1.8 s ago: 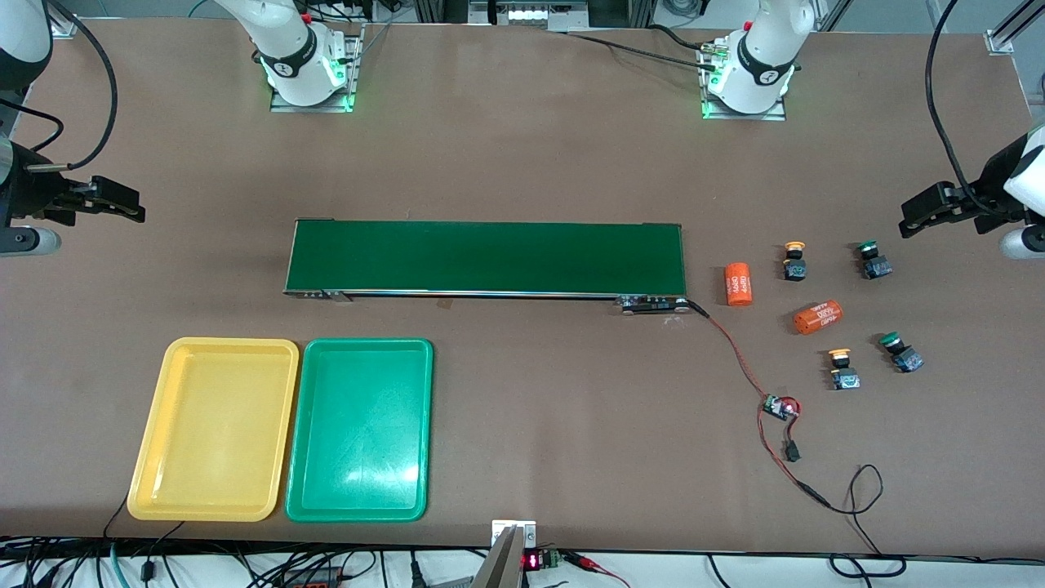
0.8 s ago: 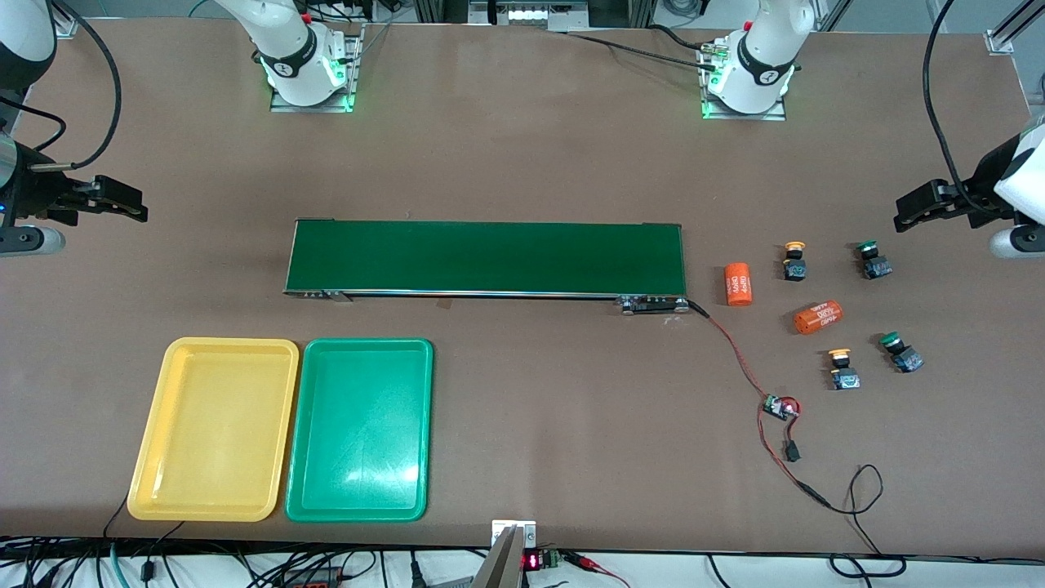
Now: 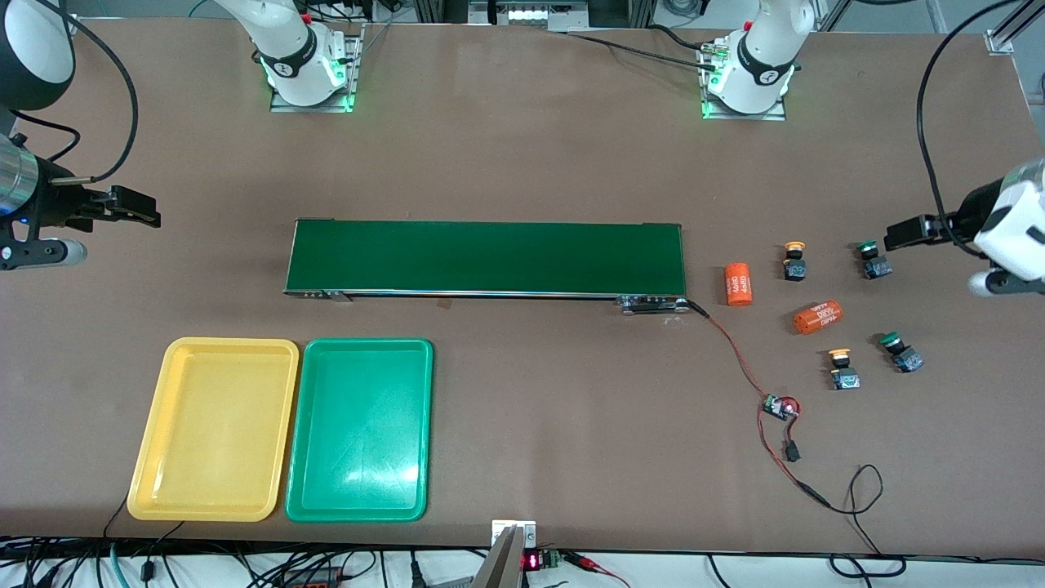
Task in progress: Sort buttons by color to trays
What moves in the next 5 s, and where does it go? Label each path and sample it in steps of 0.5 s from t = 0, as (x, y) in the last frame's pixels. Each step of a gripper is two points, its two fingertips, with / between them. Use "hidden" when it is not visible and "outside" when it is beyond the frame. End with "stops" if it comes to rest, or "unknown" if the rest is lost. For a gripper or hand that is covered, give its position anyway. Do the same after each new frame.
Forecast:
yellow-capped push button: (843, 369) (843, 369) (843, 369) (843, 369) (843, 369) (843, 369) (840, 369) (842, 362) (810, 333) (765, 305) (721, 284)
robot's left gripper: (887, 245)/(949, 240) (872, 334)/(927, 327) (838, 382)/(886, 376) (829, 382)/(873, 376) (823, 376)/(865, 370) (820, 378)/(861, 371) (829, 376)/(848, 373) (828, 370)/(846, 369) (796, 342)/(816, 342) (752, 292)/(773, 293) (698, 273)/(717, 273)
robot's right gripper: (94, 225)/(156, 221) (98, 224)/(159, 220) (109, 228)/(168, 223) (121, 236)/(177, 231) (123, 237)/(180, 232) (127, 238)/(183, 232) (127, 238)/(183, 233) (123, 238)/(178, 233) stops

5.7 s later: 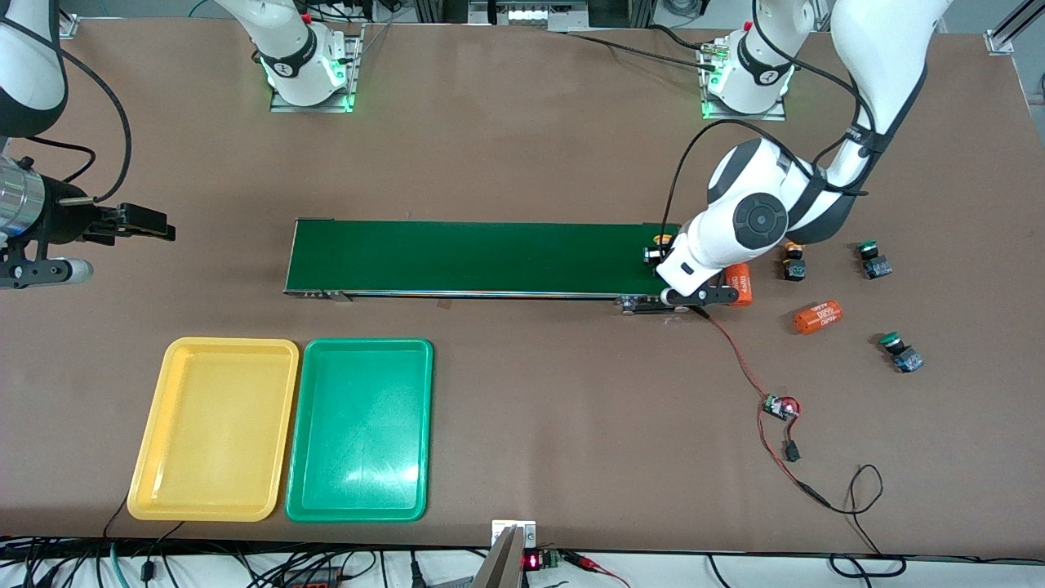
yellow-capped push button: (661, 255) (654, 256) (646, 256) (637, 256) (627, 256) (617, 256) (607, 256) (598, 256) (588, 256) (578, 255) (568, 255)
robot's left gripper: (652, 262)/(670, 262) (643, 267)/(670, 264) (703, 296)/(745, 283) (784, 290)/(823, 276) (805, 273)/(846, 266) (788, 273)/(828, 267) (788, 272)/(827, 267) (781, 268)/(819, 263) (780, 265)/(816, 262) (784, 265)/(811, 262) (790, 269)/(807, 268)
robot's right gripper: (115, 239)/(171, 235) (117, 240)/(172, 236) (118, 240)/(174, 236) (113, 240)/(165, 238) (119, 231)/(170, 229) (138, 239)/(190, 234) (204, 219)/(257, 216) (282, 214)/(333, 212) (324, 220)/(373, 216) (354, 236)/(401, 233) (370, 238)/(417, 236)

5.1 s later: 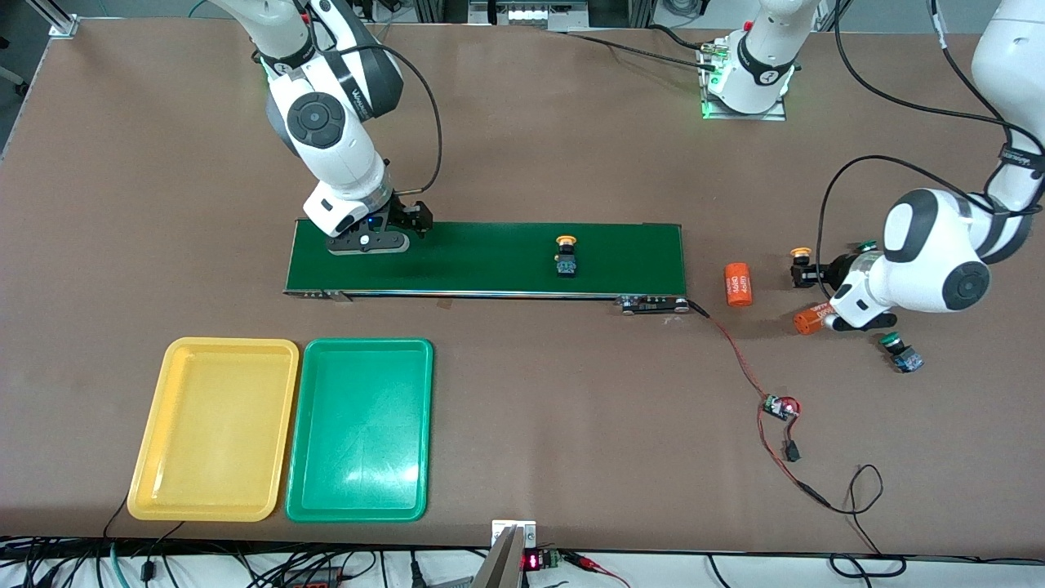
yellow-capped push button: (567, 255) (557, 255) (548, 255) (538, 255) (529, 255) (520, 255) (510, 255) (501, 255) (491, 255) (482, 255) (474, 255)
yellow-capped push button: (802, 266) (751, 258) (704, 252) (670, 255) (647, 256) (636, 256) (626, 256) (617, 256) (607, 256) (598, 256) (590, 256)
robot's left gripper: (793, 271)/(810, 270) (777, 275)/(797, 276) (686, 254)/(706, 256) (659, 261)/(678, 262) (632, 257)/(653, 258) (645, 277)/(688, 272) (722, 299)/(767, 291) (717, 300)/(758, 295) (715, 294)/(756, 293) (710, 288)/(748, 288) (709, 279)/(731, 280)
robot's right gripper: (372, 237)/(418, 236) (377, 237)/(422, 237) (378, 237)/(424, 237) (379, 238)/(425, 237) (379, 238)/(425, 238) (388, 243)/(433, 241) (398, 243)/(443, 242) (414, 249)/(459, 250) stops

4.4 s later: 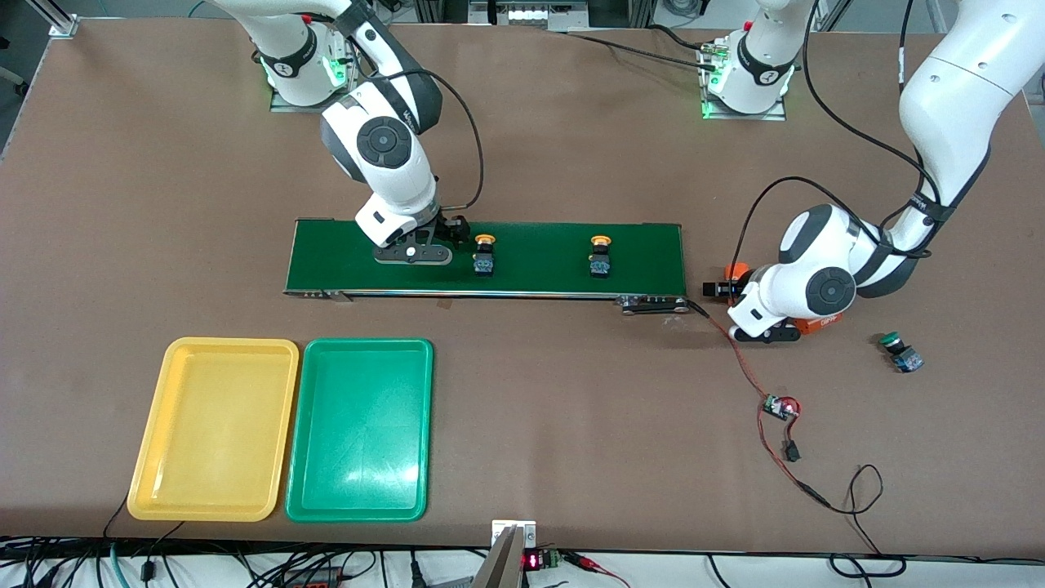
yellow-capped push button: (483, 255) (475, 255) (465, 255) (457, 253) (450, 250) (442, 252) (407, 269) (332, 307) (257, 346) (243, 362) (243, 372)
yellow-capped push button: (599, 256) (591, 256) (581, 256) (573, 255) (563, 255) (554, 255) (545, 255) (535, 255) (526, 255) (516, 255) (506, 255)
orange cylinder: (738, 284) (725, 278) (722, 266) (654, 252) (652, 255) (648, 258) (641, 258) (630, 254) (619, 251) (609, 249) (599, 249)
robot's left gripper: (710, 288)/(749, 288) (711, 280)/(733, 281) (702, 266)/(724, 274) (648, 237)/(666, 252) (644, 243)/(655, 263) (647, 246)/(656, 267) (646, 238)/(663, 278) (694, 269)/(725, 308) (796, 309)/(841, 339) (867, 322)/(918, 338) (908, 348)/(959, 345)
robot's right gripper: (409, 245)/(454, 246) (412, 248)/(456, 251) (414, 250)/(458, 253) (418, 249)/(461, 253) (421, 250)/(463, 253) (432, 256)/(451, 257) (411, 275)/(431, 277) (324, 328)/(347, 327) (242, 356)/(265, 353) (219, 370)/(240, 367) (209, 379)/(246, 373)

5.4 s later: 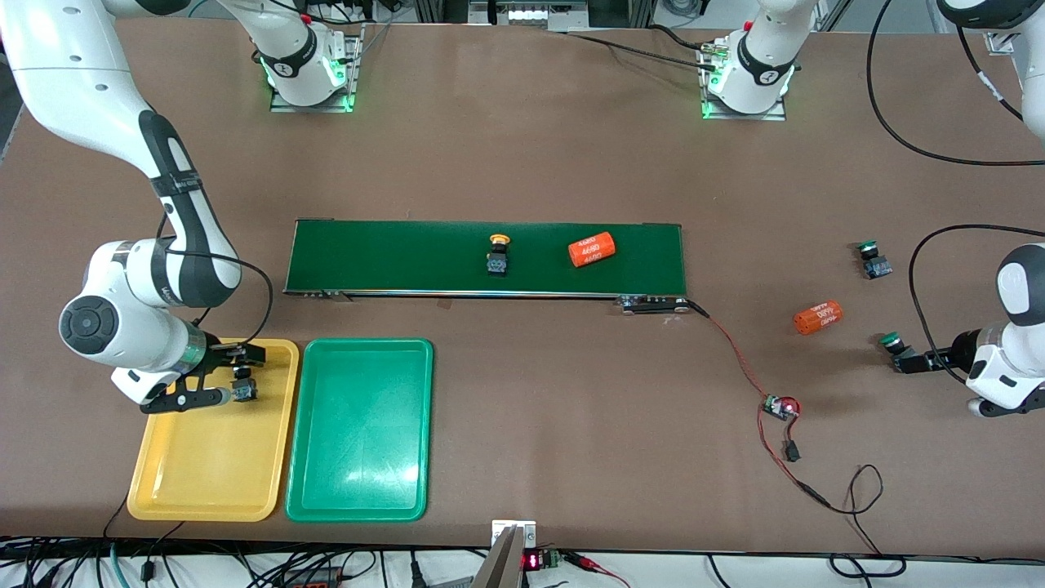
yellow-capped push button: (498, 255) (487, 255) (476, 255) (467, 254) (458, 254) (449, 255) (441, 259) (408, 275) (337, 308) (267, 342) (224, 364)
orange cylinder: (591, 248) (581, 248) (571, 248) (561, 248) (552, 248) (543, 248) (533, 248) (524, 248) (515, 248) (506, 248) (497, 248)
robot's left gripper: (903, 366)/(949, 356) (905, 379)/(947, 367) (900, 382)/(941, 370) (895, 380)/(927, 370) (902, 367)/(907, 366) (903, 362)/(903, 362) (905, 358)/(907, 357) (894, 354)/(920, 350) (883, 353)/(924, 347) (880, 350)/(914, 345) (884, 351)/(905, 348)
robot's right gripper: (212, 367)/(259, 362) (277, 321)/(326, 322) (367, 282)/(416, 287) (403, 263)/(449, 266) (421, 247)/(467, 249) (419, 254)/(464, 257) (421, 264)/(456, 267) (412, 278)/(432, 279) (354, 312)/(376, 311) (252, 356)/(274, 353) (220, 383)/(240, 377)

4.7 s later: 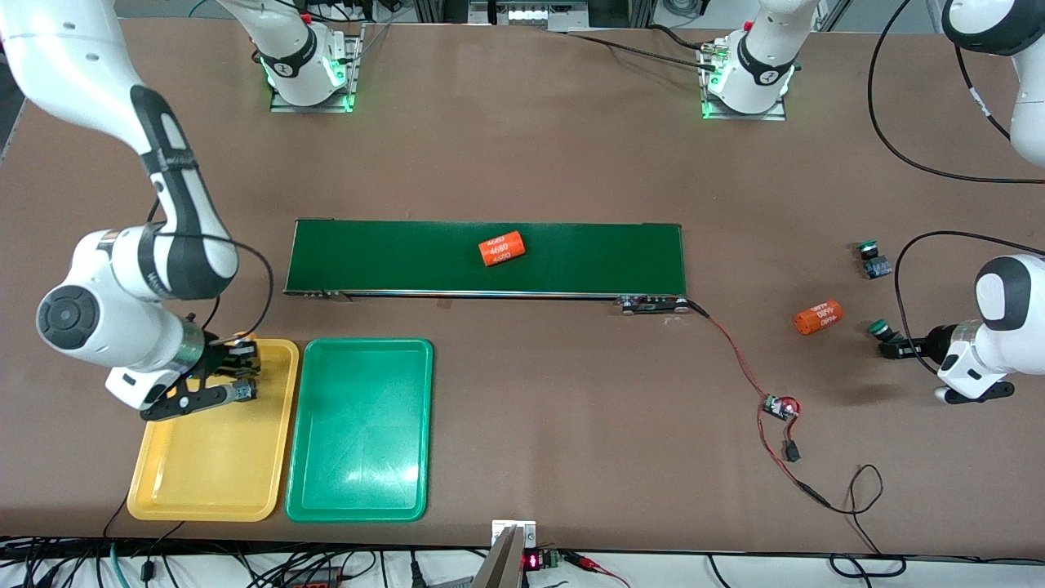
yellow-capped push button: (233, 358) (216, 369) (209, 379) (203, 389) stops
orange cylinder: (501, 248) (493, 248) (483, 248) (473, 248) (462, 248) (452, 247) (443, 247) (433, 247) (422, 247) (412, 247) (400, 247)
green-capped push button: (890, 340) (888, 345) (841, 328) (786, 307) (729, 287) (678, 262) hidden hidden hidden (629, 256) (615, 266)
robot's left gripper: (884, 349)/(906, 346) (883, 356)/(904, 354) (852, 350)/(875, 352) (774, 315)/(797, 323) (721, 294)/(744, 301) (662, 270)/(684, 276) (636, 259)/(658, 268) (630, 261)/(651, 272) (627, 257)/(648, 267) (636, 268)/(678, 285) (702, 274)/(749, 283)
robot's right gripper: (232, 373)/(253, 368) (211, 384)/(232, 379) (190, 386)/(228, 376) (181, 383)/(229, 372) (151, 334)/(202, 326) (112, 282)/(172, 275) (106, 206)/(170, 200) (116, 203)/(179, 197) stops

